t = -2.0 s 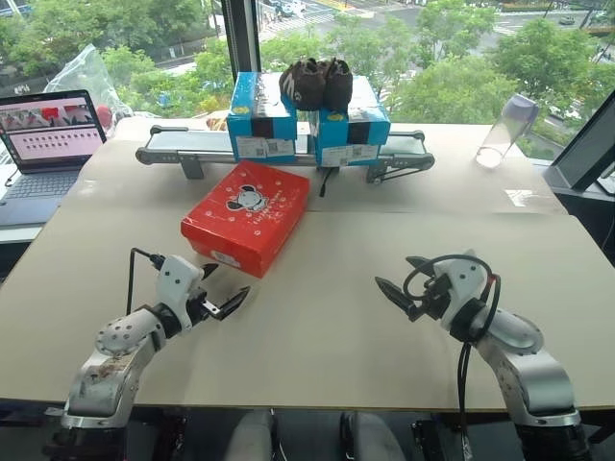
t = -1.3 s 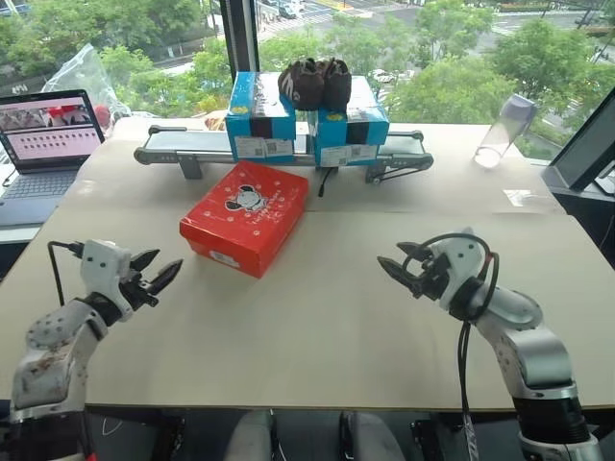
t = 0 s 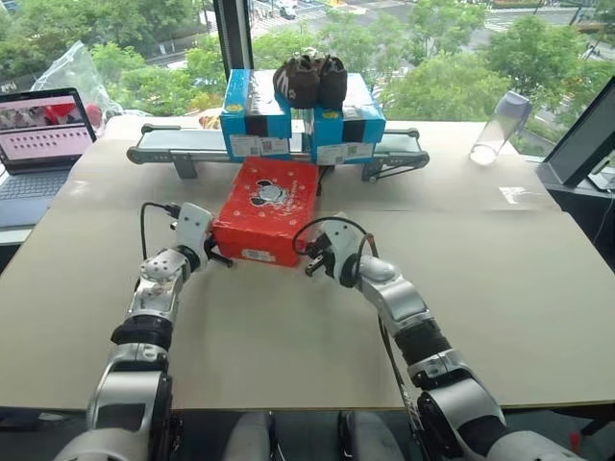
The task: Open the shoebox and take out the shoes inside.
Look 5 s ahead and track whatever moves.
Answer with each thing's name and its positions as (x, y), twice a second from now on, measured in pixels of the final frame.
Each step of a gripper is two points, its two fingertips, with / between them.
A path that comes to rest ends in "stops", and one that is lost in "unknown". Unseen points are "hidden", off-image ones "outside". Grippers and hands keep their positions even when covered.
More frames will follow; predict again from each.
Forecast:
red shoebox: (267, 211) (285, 231) (303, 250) (307, 257) (307, 257) (305, 257) (296, 250) (275, 237) (242, 244) (248, 254) (253, 255)
left gripper: (206, 221)/(220, 229) (226, 250)/(237, 257) (247, 279)/(254, 285) (236, 285)/(243, 291) (209, 261)/(223, 289) (207, 221)/(223, 274) (156, 185)/(183, 230) (145, 172)/(174, 226) (157, 159)/(189, 229) (182, 215)/(205, 271) (196, 229)/(214, 279)
right gripper: (308, 245)/(304, 251) (334, 267)/(329, 272) (361, 289)/(355, 293) (385, 296)/(380, 300) (400, 286)/(396, 289) (366, 283)/(364, 287) (333, 258)/(332, 264) (254, 208)/(253, 213) (218, 223)/(215, 227) (276, 210)/(273, 215) (281, 231)/(278, 236)

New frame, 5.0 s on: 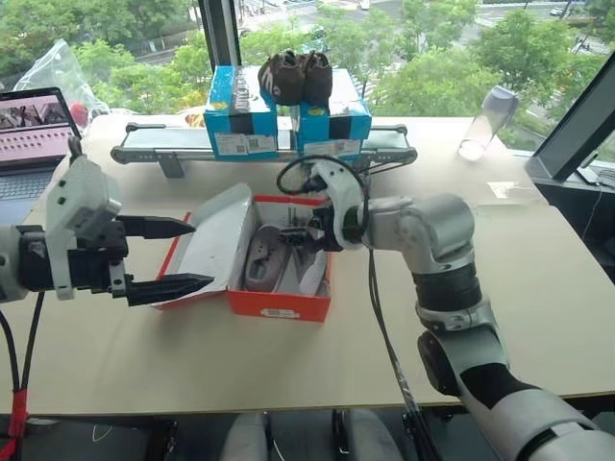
red shoebox: (253, 255) (257, 253) (255, 253) (255, 253) (255, 253) (262, 254) (270, 249) (267, 250) (264, 251) stops
grey sneaker with white sole: (310, 255) (318, 252) (314, 252) (314, 252) (314, 252) (325, 252) (330, 250) (328, 251) (323, 252) stops
grey sneaker with white sole: (265, 260) (271, 259) (269, 259) (269, 259) (269, 259) (275, 260) (279, 256) (277, 257) stops
left gripper: (196, 229)/(214, 279) (195, 228)/(214, 278) (194, 226)/(215, 276) (197, 226)/(217, 276) (200, 229)/(220, 278) (200, 229)/(221, 279) (203, 230)/(223, 279) (203, 229)/(224, 279) stops
right gripper: (281, 231)/(278, 236) (296, 236)/(294, 241) (302, 234)/(300, 241) (286, 224)/(288, 237) (288, 233)/(291, 252) (307, 239)/(309, 255) (314, 240)/(314, 259) (314, 239)/(315, 255) (303, 233)/(302, 248) (293, 238)/(288, 257) (295, 250)/(293, 266)

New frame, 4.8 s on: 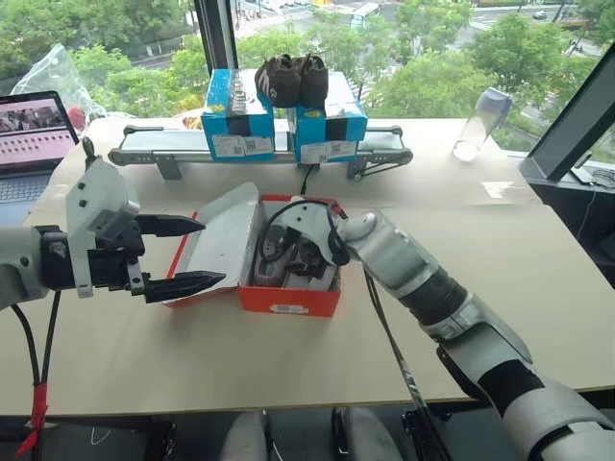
grey sneaker with white sole: (319, 252) (321, 250) (315, 235) (305, 204) (380, 224) (455, 244) (454, 250) stops
left gripper: (207, 227)/(227, 276) (206, 226)/(226, 275) (210, 226)/(230, 275) (221, 225)/(238, 274) (233, 221)/(247, 270) (245, 218)/(257, 266) (217, 209)/(232, 255) (185, 199)/(204, 244) (167, 195)/(189, 240) (161, 192)/(185, 239) (149, 185)/(172, 231)
right gripper: (290, 249)/(287, 268) (301, 251)/(300, 262) (301, 228)/(301, 236) (293, 183)/(292, 189) (376, 207)/(375, 213) (458, 230)/(457, 236) (382, 221)/(379, 226) (309, 225)/(306, 230) (283, 251)/(278, 259) (276, 254)/(269, 265) (281, 254)/(279, 261)

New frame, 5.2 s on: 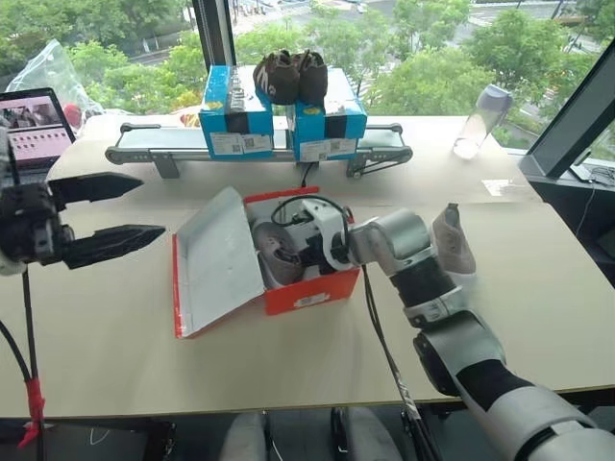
red shoebox: (262, 257) (271, 201) (258, 227) (264, 248) (282, 247) (292, 244) (296, 243) (296, 243) (297, 243) stops
grey sneaker with white sole: (278, 255) (274, 198) (278, 216) (282, 238) (312, 207) (373, 152) (430, 166) (418, 226) (415, 247) stops
left gripper: (144, 182)/(166, 229) (131, 200)/(156, 246) (139, 206)/(163, 250) (143, 208)/(165, 254) (151, 211)/(170, 256) (164, 212)/(180, 258) (176, 211)/(188, 259) (179, 207)/(190, 256) (181, 205)/(193, 254) (179, 192)/(198, 231) (164, 216)/(201, 234)
right gripper: (283, 254)/(283, 259) (280, 197)/(280, 203) (284, 214)/(284, 220) (288, 235)/(288, 241) (316, 208)/(316, 213) (379, 155)/(379, 161) (433, 168)/(433, 173) (419, 226)/(419, 231) (422, 220)/(420, 226) (449, 189)/(441, 193) (472, 232)/(445, 235)

